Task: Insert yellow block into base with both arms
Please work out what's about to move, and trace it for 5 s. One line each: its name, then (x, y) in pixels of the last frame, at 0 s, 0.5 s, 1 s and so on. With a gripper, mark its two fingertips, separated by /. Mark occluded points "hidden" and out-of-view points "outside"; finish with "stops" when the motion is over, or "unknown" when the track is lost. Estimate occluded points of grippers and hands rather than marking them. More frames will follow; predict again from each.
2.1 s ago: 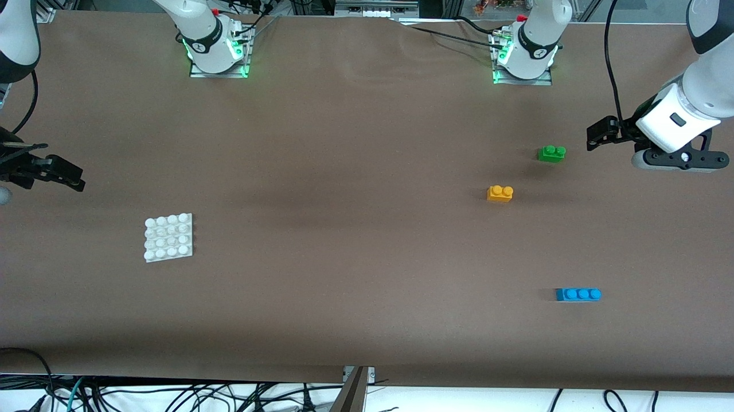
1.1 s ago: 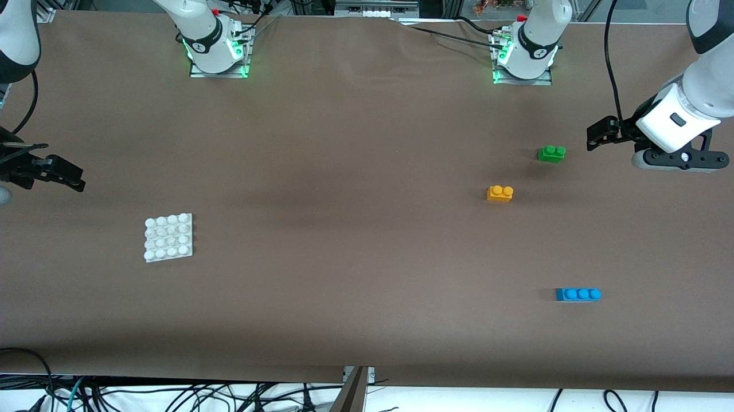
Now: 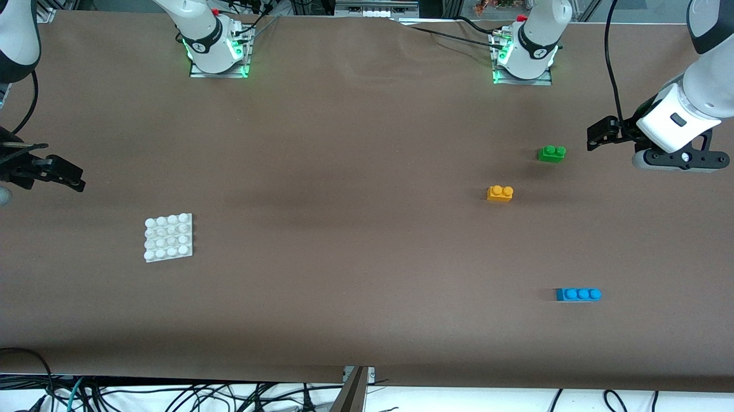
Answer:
robot's right gripper: (34, 185)/(81, 187) (34, 185)/(81, 187) (34, 185)/(81, 187) (34, 185)/(81, 187) (34, 185)/(81, 187) (41, 188)/(87, 190) (75, 211)/(116, 211) (108, 236)/(143, 235) (126, 245)/(159, 243) (134, 244)/(165, 242) (141, 240)/(172, 238)

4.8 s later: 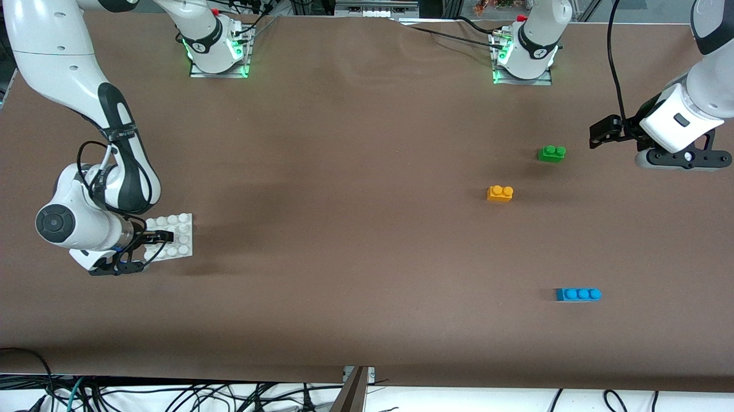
white studded base plate: (169, 237) (169, 237) (169, 237) (186, 241) (220, 245) (263, 242) (297, 236) (327, 232) (350, 226) (368, 219) (374, 218)
robot's right gripper: (138, 242)/(169, 239) (143, 239)/(173, 236) (146, 238)/(177, 236) (162, 242)/(191, 239) (200, 247)/(229, 247) (249, 244)/(278, 246) (281, 237)/(310, 239) (316, 231)/(345, 234) (339, 225)/(368, 228) (358, 218)/(387, 219) (366, 215)/(395, 214)

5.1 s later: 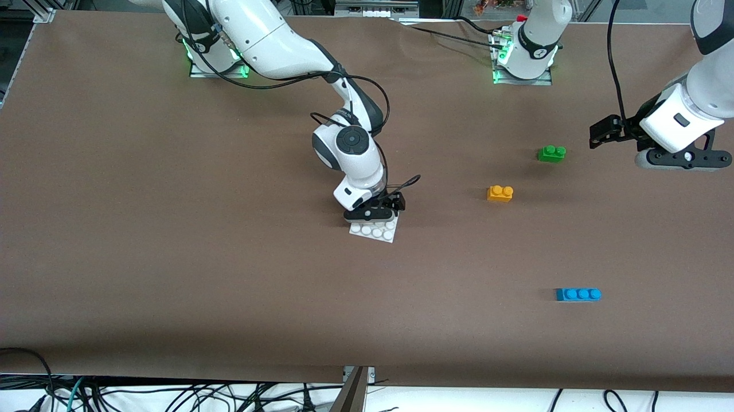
robot's left gripper: (592, 144)/(636, 146) (592, 144)/(636, 146) (592, 144)/(636, 146) (593, 144)/(636, 146) (593, 144)/(637, 146) (582, 148)/(624, 151) (535, 184)/(572, 190) (502, 204)/(535, 209) (487, 199)/(517, 204) (485, 195)/(514, 200) (487, 193)/(512, 197)
robot's right gripper: (367, 214)/(396, 213) (368, 213)/(398, 211) (367, 213)/(397, 209) (365, 213)/(395, 208) (354, 216)/(386, 210) (278, 254)/(316, 250) (181, 271)/(223, 270) (51, 251)/(98, 259) (28, 206)/(75, 216) (16, 197)/(65, 204) (20, 195)/(70, 199)

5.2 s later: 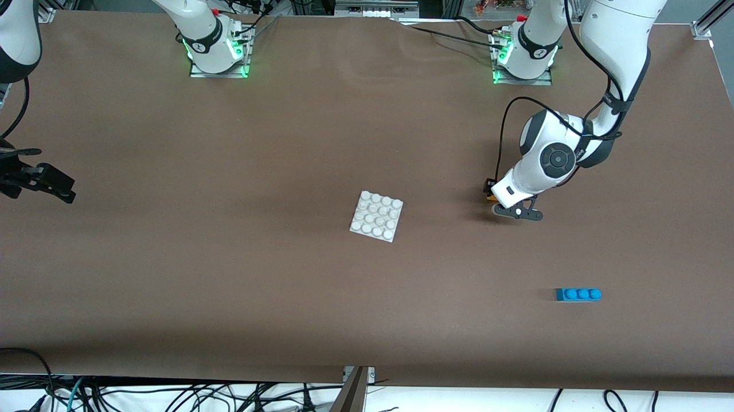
robot's left gripper: (490, 193)/(511, 197) (494, 199)/(516, 203) (457, 205)/(480, 212) (402, 206)/(425, 211) (372, 202)/(394, 207) (368, 205)/(389, 209) (367, 206)/(388, 210) (367, 206)/(388, 210) (367, 206)/(388, 211) (363, 205)/(392, 211) (374, 200)/(407, 205)

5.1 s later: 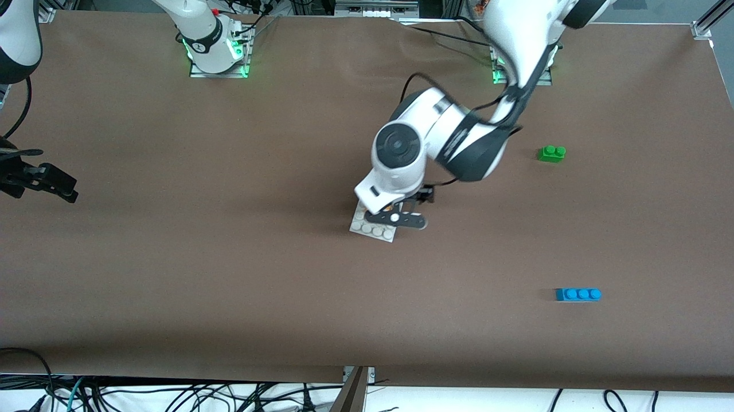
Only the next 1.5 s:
robot's left gripper: (382, 195)/(417, 200) (465, 170)/(509, 171) (558, 155)/(605, 163) (591, 147)/(635, 152)

